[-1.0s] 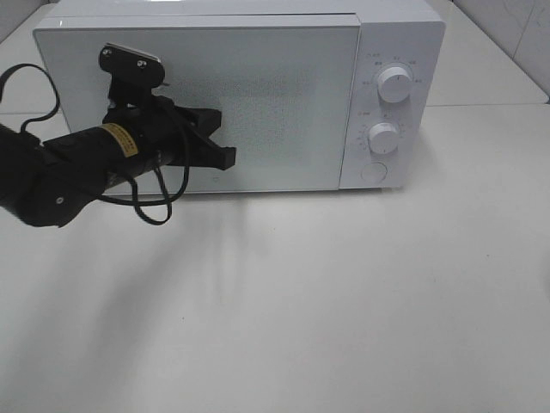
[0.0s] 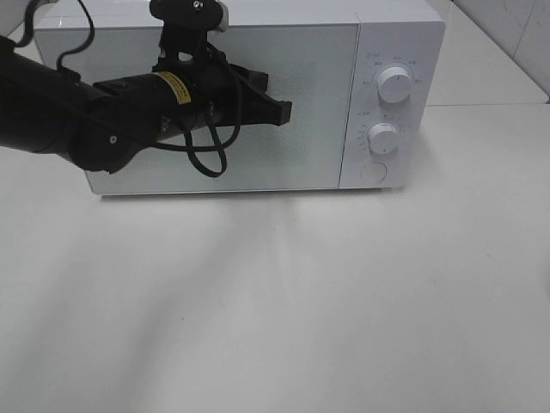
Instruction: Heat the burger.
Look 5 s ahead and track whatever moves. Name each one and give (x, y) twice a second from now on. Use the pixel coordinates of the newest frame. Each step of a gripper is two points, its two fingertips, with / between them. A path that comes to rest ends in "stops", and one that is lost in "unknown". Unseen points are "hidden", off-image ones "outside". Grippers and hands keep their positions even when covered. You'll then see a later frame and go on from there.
black robot gripper: (266, 83)/(263, 77) (241, 84)/(236, 77) (208, 125)/(199, 117) (163, 155)/(153, 146) (127, 160)/(117, 150) outside outside outside outside outside outside

